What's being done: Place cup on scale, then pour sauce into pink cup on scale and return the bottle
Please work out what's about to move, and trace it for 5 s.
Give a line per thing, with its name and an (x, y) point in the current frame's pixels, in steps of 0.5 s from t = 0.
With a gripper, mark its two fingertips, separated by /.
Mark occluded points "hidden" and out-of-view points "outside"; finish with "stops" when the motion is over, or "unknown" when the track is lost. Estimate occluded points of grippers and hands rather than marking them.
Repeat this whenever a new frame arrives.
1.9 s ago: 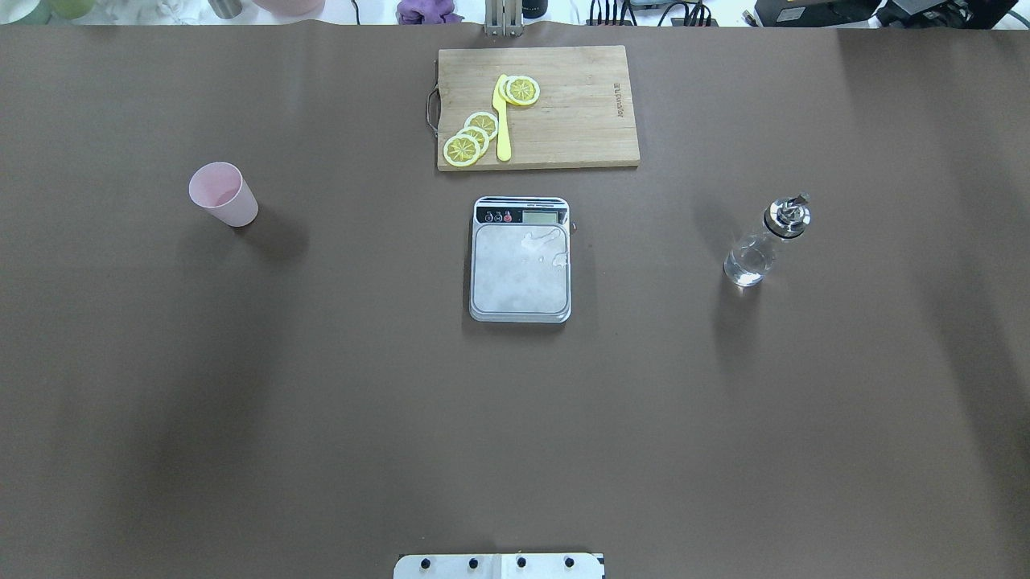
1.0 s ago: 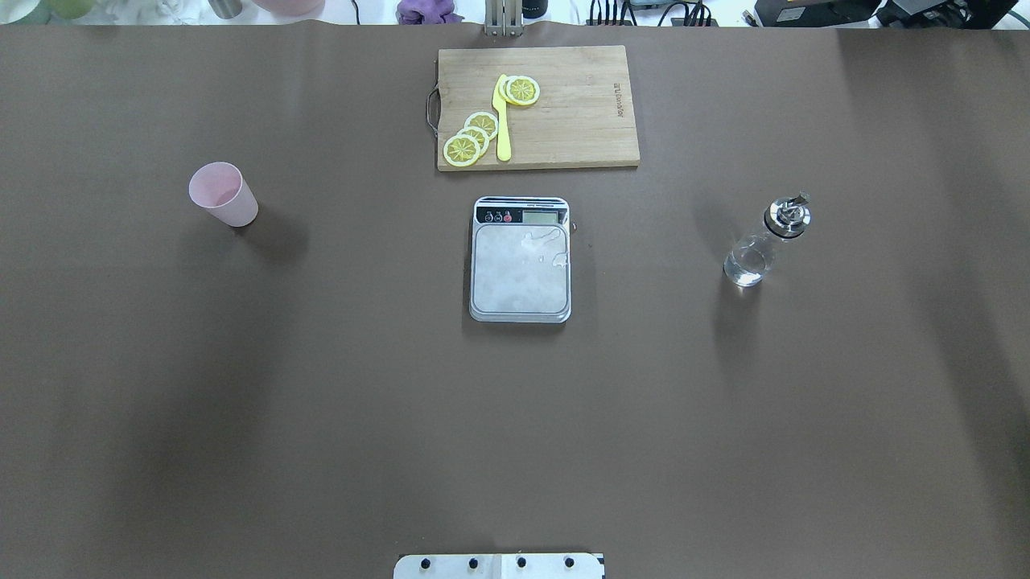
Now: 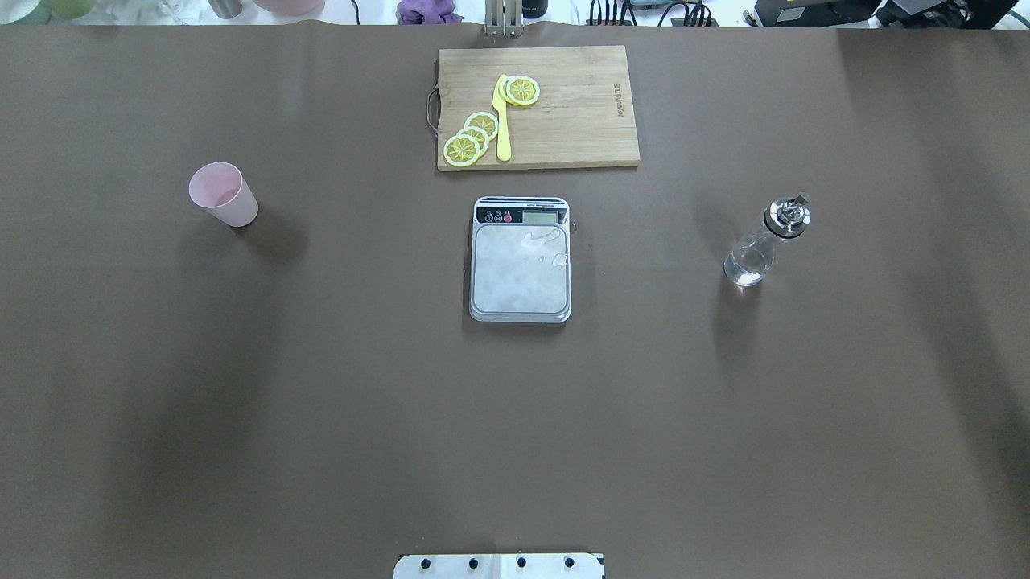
pink plastic cup: (224, 195) (224, 195) (224, 195) (224, 195) (224, 195) (224, 195) (224, 195) (231, 188) (273, 161) (414, 188) (524, 222)
robot's left gripper: outside outside outside outside/(2, 123) (85, 142)/(140, 156) (141, 164)/(191, 178) (183, 179)/(226, 190) (212, 184)/(214, 184) (247, 155)/(249, 155) (384, 183)/(386, 183) (501, 218)/(503, 218)

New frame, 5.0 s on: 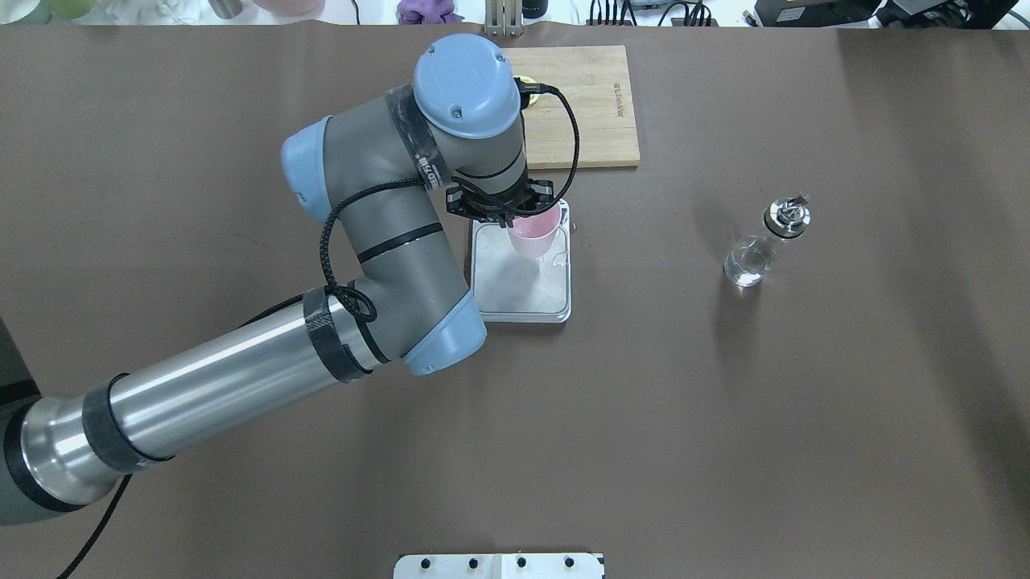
robot's left gripper: (505, 220)/(506, 220) (502, 230)/(504, 230) (497, 233)/(499, 233) (493, 234)/(501, 234) (470, 222)/(525, 220) (333, 166)/(400, 177) (111, 99)/(177, 125) outside outside outside outside
robot's right gripper: outside outside outside outside outside outside (1021, 207)/outside (999, 217)/outside (960, 237)/(995, 203) (922, 255)/(952, 210) (866, 261)/(894, 216)

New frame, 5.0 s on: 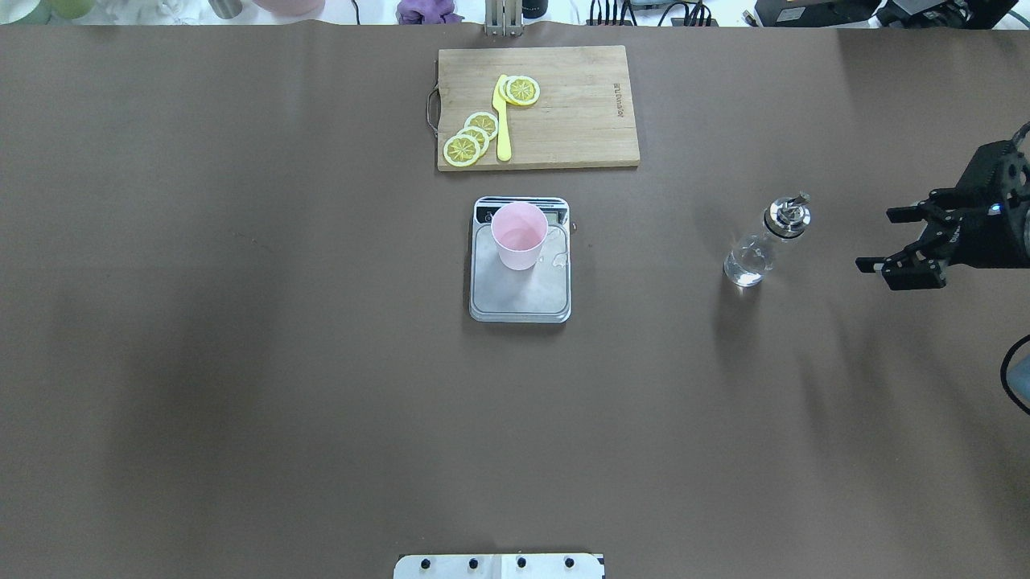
glass sauce bottle with metal spout: (764, 243) (764, 243) (764, 243) (764, 243) (764, 243) (764, 243) (764, 243) (764, 244) (770, 236) (770, 227) (752, 207)
robot's right gripper: (858, 263)/(887, 218) (793, 279)/(823, 237) (770, 272)/(801, 232) (757, 270)/(788, 231) (743, 270)/(773, 231) (741, 271)/(772, 232) (736, 274)/(766, 234) (736, 268)/(756, 239) (743, 260)/(763, 231) (746, 253)/(766, 224) (725, 233)/(746, 206)

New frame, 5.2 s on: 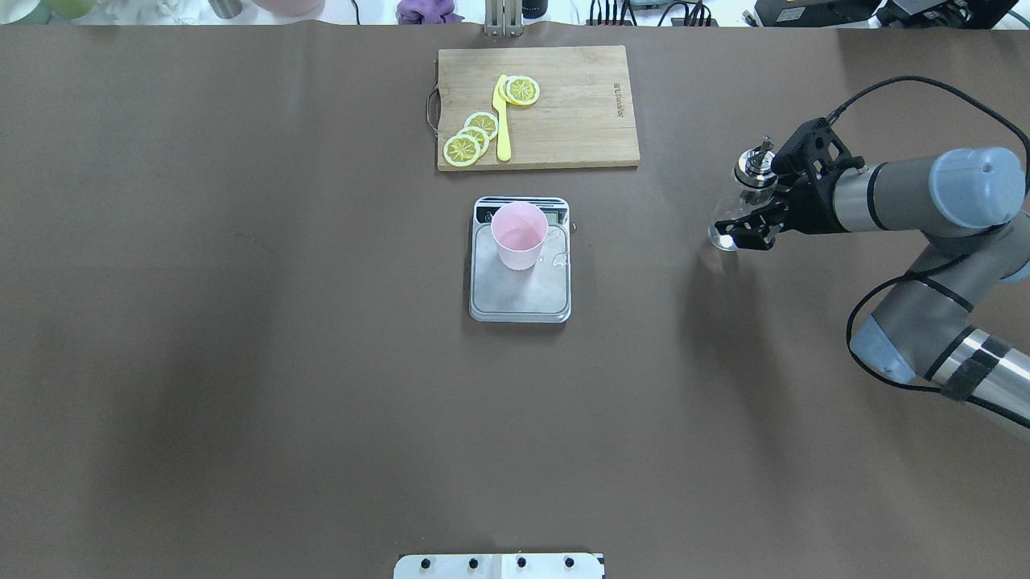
glass sauce bottle with metal spout: (744, 198) (724, 187) (698, 192) (681, 198) (666, 203) hidden hidden hidden hidden (620, 222) (621, 224)
robot's right gripper: (718, 227)/(740, 200) (704, 219)/(727, 191) (679, 224)/(702, 195) (669, 229)/(693, 194) (659, 234)/(680, 196) (651, 240)/(670, 199) (655, 239)/(674, 195) (666, 239)/(682, 193) (650, 243)/(663, 197) (641, 246)/(651, 201) (643, 247)/(652, 202)

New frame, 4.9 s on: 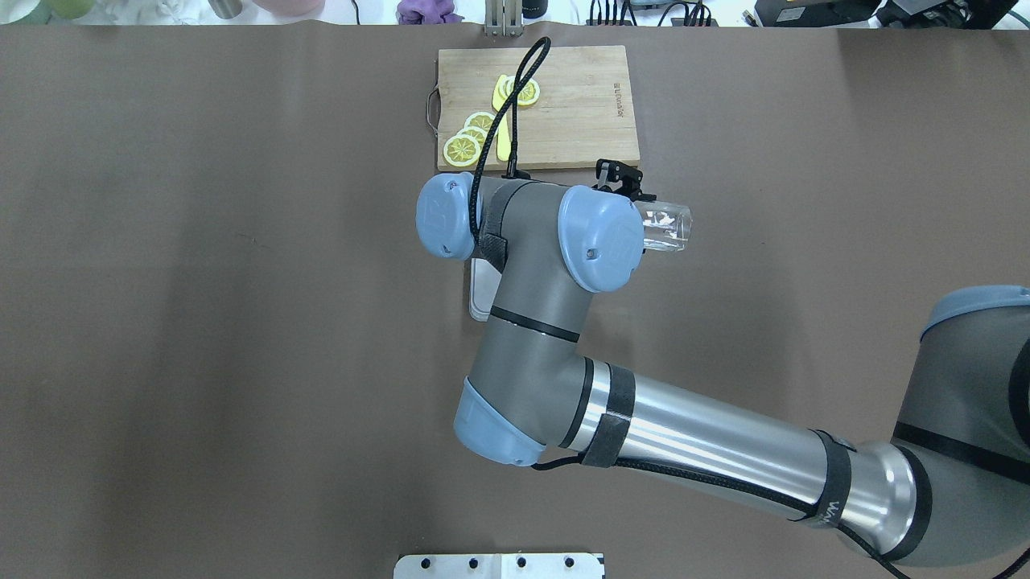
glass sauce bottle with metal spout: (618, 224) (634, 225) (630, 223) (633, 222) (629, 220) hidden hidden hidden (690, 177) (704, 181) (724, 196)
robot's right gripper: (641, 247)/(650, 202) (661, 248)/(668, 202) (664, 247)/(670, 200) (670, 246)/(675, 197) (664, 245)/(669, 196) (644, 242)/(651, 196) (655, 241)/(668, 194) (655, 228)/(677, 183) (673, 215)/(698, 175) (691, 219)/(714, 180) (705, 235)/(726, 198)

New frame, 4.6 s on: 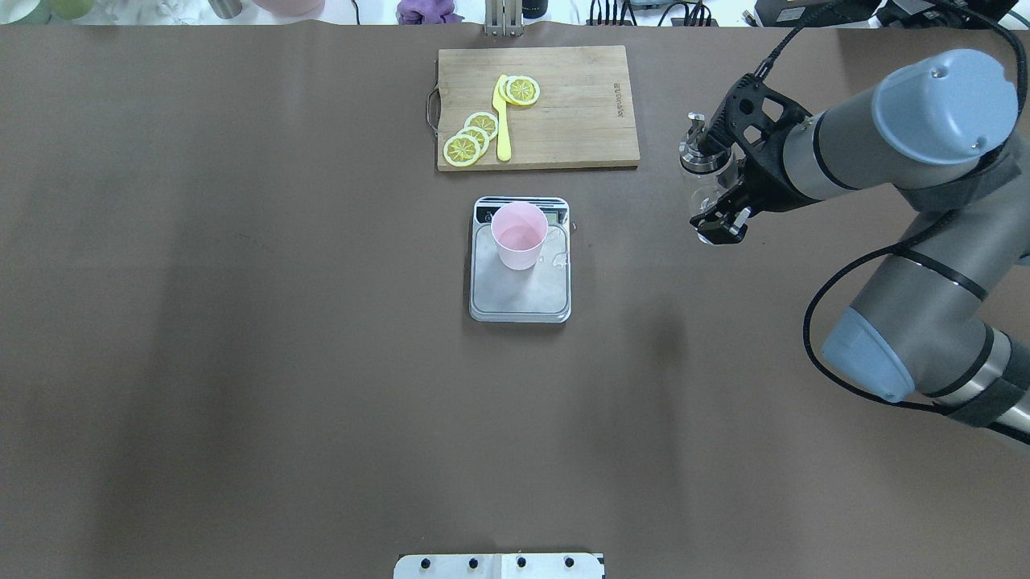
glass sauce bottle with metal spout: (711, 183) (729, 201) (740, 215) (750, 228) (755, 232) stops
robot's right gripper: (695, 223)/(718, 185) (708, 238)/(729, 202) (718, 249)/(735, 217) (725, 255)/(741, 224) (730, 258)/(746, 227) (734, 259)/(749, 228) (734, 257)/(750, 226) (735, 257)/(751, 226) (734, 257)/(750, 226) (734, 263)/(755, 222) (734, 264)/(757, 220)

